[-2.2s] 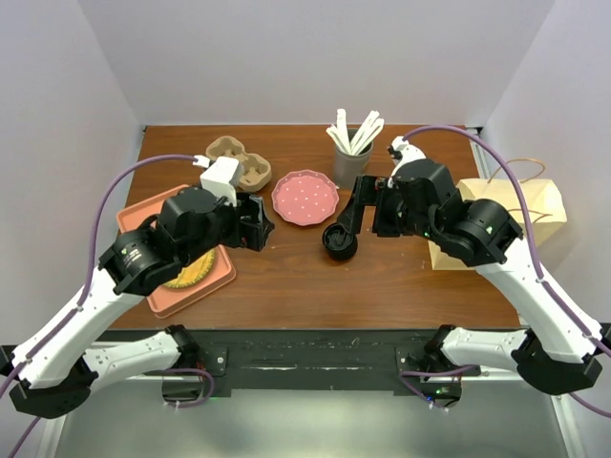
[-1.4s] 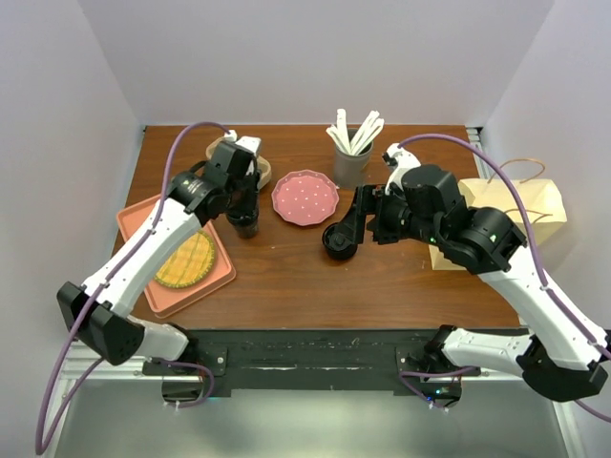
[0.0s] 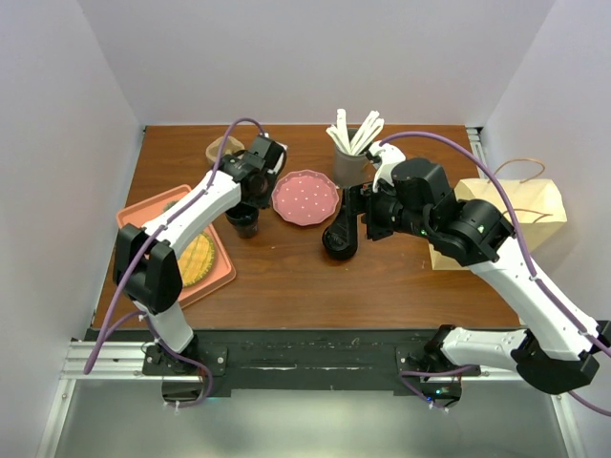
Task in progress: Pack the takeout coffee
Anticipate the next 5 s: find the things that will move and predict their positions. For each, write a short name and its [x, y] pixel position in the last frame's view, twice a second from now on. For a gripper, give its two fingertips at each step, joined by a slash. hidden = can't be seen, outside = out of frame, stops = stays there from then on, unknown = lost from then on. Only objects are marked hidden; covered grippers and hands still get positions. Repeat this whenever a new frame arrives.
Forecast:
dark translucent coffee cup: [243, 219] [243, 219] [243, 219] [243, 217] [243, 211] [244, 191] [263, 203] [279, 244] [279, 261] [284, 263] [286, 264]
robot's left gripper: [254, 202]/[259, 204] [255, 206]/[257, 207] [256, 206]/[256, 206] [255, 205]/[255, 205] [253, 198]/[253, 198] [251, 185]/[251, 185] [259, 172]/[259, 172] [283, 241]/[283, 241] [291, 251]/[291, 251] [294, 259]/[300, 261] [280, 237]/[308, 245]
robot's right gripper: [331, 227]/[361, 218] [331, 227]/[361, 218] [331, 227]/[361, 218] [331, 227]/[361, 218] [331, 227]/[361, 218] [327, 225]/[357, 216] [340, 216]/[371, 211] [363, 214]/[394, 216] [363, 218]/[393, 222] [356, 219]/[388, 221] [356, 221]/[382, 222]

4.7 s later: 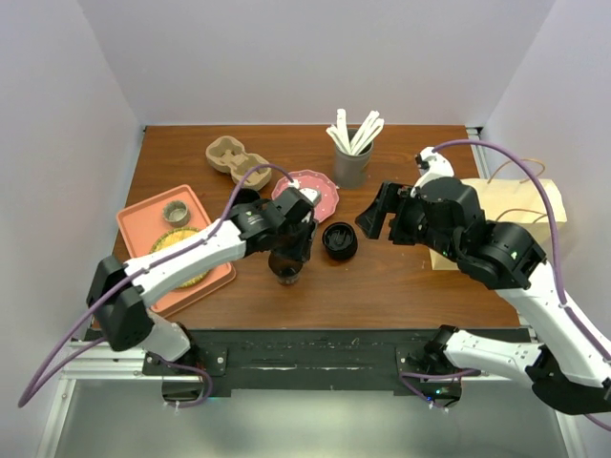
black cup lid: [340, 239] [340, 239] [340, 239] [340, 239] [340, 238] [338, 233] [334, 228] [318, 226] [318, 230] stops
robot's left gripper: [294, 252]/[308, 257] [262, 240]/[293, 250] [242, 251]/[274, 259] [240, 250]/[272, 260] [241, 250]/[273, 260] [242, 250]/[273, 261] [249, 245]/[277, 257] [273, 230]/[299, 240] [285, 233]/[308, 238] [288, 234]/[303, 232] [301, 236]/[305, 236]
robot's right gripper: [358, 218]/[389, 221] [351, 229]/[371, 227] [348, 235]/[360, 232] [353, 234]/[359, 232] [353, 233]/[358, 232] [354, 229]/[356, 229] [351, 226]/[353, 226] [331, 219]/[333, 218] [332, 226]/[333, 225] [329, 231]/[331, 231] [326, 234]/[328, 234]

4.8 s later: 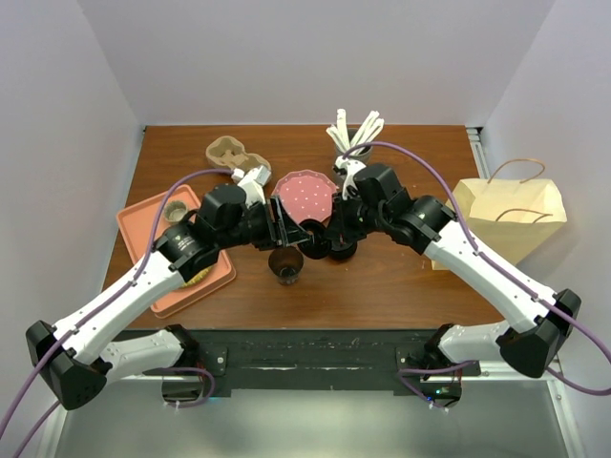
black cup lid: [314, 239] [314, 227] [314, 227] [313, 243] [312, 259] [301, 273] [287, 285] [283, 290] [289, 278] [296, 256] [290, 255]
robot's left gripper: [296, 237]/[307, 235] [302, 236]/[306, 235] [303, 213]/[307, 210] [303, 212]/[307, 209] [291, 198]/[308, 197] [254, 217]/[268, 247] [277, 252]/[276, 286] [280, 276]/[277, 295] [281, 269]/[281, 278] [290, 256]/[294, 258] [280, 261]/[283, 259]
robot's right gripper: [326, 234]/[327, 234] [322, 233]/[337, 226] [300, 247]/[316, 222] [308, 227]/[313, 220] [299, 255]/[302, 250] [308, 269]/[311, 265] [285, 299]/[286, 294] [282, 301]/[283, 297] [286, 274]/[302, 256] [303, 239]/[326, 235] [312, 237]/[336, 236]

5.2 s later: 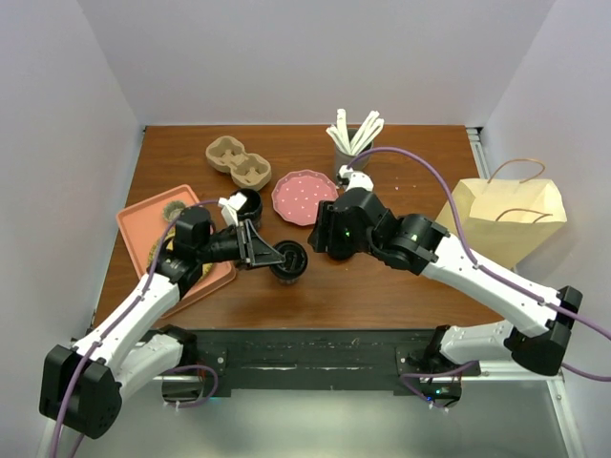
black cup lid: [288, 259] [289, 260] [287, 255] [287, 255] [287, 254] [287, 251] [290, 242] [291, 236] [290, 237] [291, 238] hidden
robot's left gripper: [281, 260]/[284, 258] [282, 261]/[284, 260] [283, 254]/[285, 251] [282, 255]/[285, 253] [283, 255]/[286, 253] [284, 250]/[287, 247] [284, 245]/[287, 244] [284, 239]/[287, 238] [283, 239]/[286, 238] [283, 240]/[286, 240] [280, 236]/[289, 234]
robot's right gripper: [310, 239]/[330, 239] [295, 254]/[305, 253] [295, 258]/[302, 250] [286, 271]/[290, 261] [285, 269]/[285, 268] [285, 272]/[285, 271] [297, 268]/[301, 253] [296, 269]/[298, 255] [291, 262]/[293, 249] [287, 260]/[289, 248] [284, 256]/[284, 256]

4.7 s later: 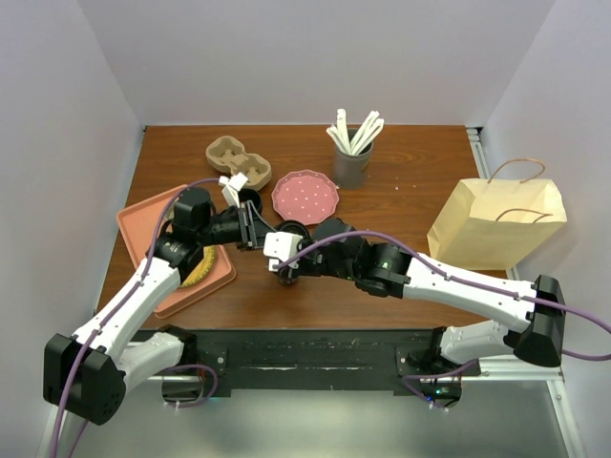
black cup lid: [291, 238] hidden hidden [287, 265] [286, 262] [286, 260] [285, 259] stops
robot's left gripper: [283, 241]/[286, 240] [267, 211]/[287, 209] [246, 241]/[261, 237] [250, 256]/[261, 252] [245, 259]/[257, 255] [244, 260]/[256, 256] [245, 259]/[257, 255] [246, 259]/[258, 255] [247, 258]/[259, 255] [251, 253]/[262, 250] [252, 252]/[263, 249]
robot's right gripper: [287, 253]/[287, 253] [286, 262]/[286, 262] [283, 275]/[283, 275] [283, 274]/[283, 274] [281, 271]/[281, 271] [281, 270]/[281, 270] [281, 270]/[281, 270] [280, 265]/[280, 265] [280, 266]/[280, 266] [280, 268]/[281, 264] [278, 265]/[281, 254]

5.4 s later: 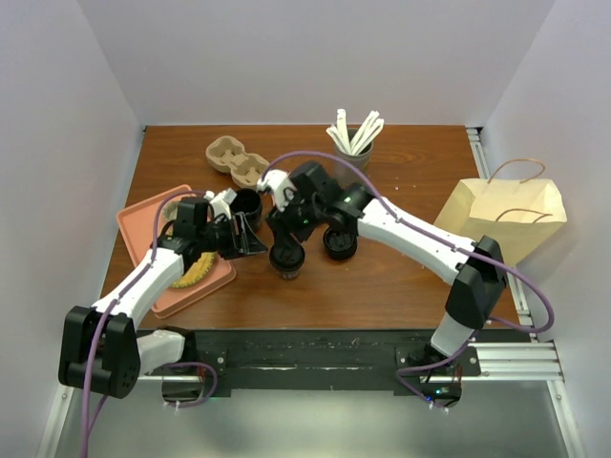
black cup lid: [286, 255] [286, 255] [286, 255] [287, 255] [287, 257] [287, 259] [288, 261] [289, 263] stops
robot's left gripper: [255, 251]/[266, 248] [258, 251]/[268, 249] [259, 253]/[269, 251] [260, 256]/[271, 253] [262, 256]/[272, 254] [261, 256]/[272, 254] [262, 254]/[271, 252] [264, 261]/[272, 259] [267, 263]/[274, 262] stops
robot's right gripper: [277, 245]/[287, 230] [288, 231]/[301, 223] [291, 248]/[303, 242] [291, 254]/[304, 248] [291, 254]/[301, 250] [292, 255]/[300, 252] [293, 258]/[300, 255] stops

